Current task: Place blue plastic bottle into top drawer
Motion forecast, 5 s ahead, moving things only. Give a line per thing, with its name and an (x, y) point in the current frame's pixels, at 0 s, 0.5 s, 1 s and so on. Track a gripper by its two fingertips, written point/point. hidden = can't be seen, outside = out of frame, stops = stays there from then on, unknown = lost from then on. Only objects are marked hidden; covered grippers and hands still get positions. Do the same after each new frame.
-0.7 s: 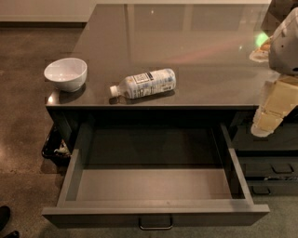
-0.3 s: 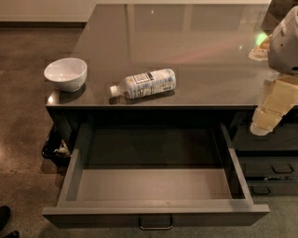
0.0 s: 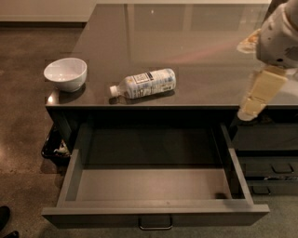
robot gripper: (238, 48)/(244, 118) (215, 47)/(224, 106) (208, 46)/(217, 102) (189, 45)/(201, 99) (175, 46)/(188, 97) (163, 47)/(176, 95) (151, 48)/(165, 94) (145, 53)/(159, 97) (142, 62)/(151, 95) (141, 69)/(145, 91) (141, 69)/(142, 89)

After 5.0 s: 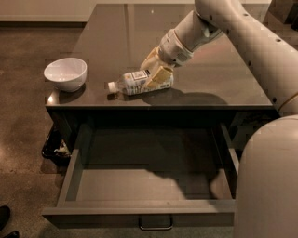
blue-labelled plastic bottle: (143, 82) (146, 86) (145, 94) (143, 103) (141, 114) (140, 126) (138, 138) (127, 163) (119, 181) stops
robot gripper: (141, 69)/(142, 89) (142, 72)/(144, 95) (142, 79)/(144, 103) (140, 87)/(142, 113) (140, 98)/(140, 124) (139, 111)/(138, 136) (139, 124)/(136, 147) (129, 150)/(126, 173) (122, 168)/(118, 190) stops

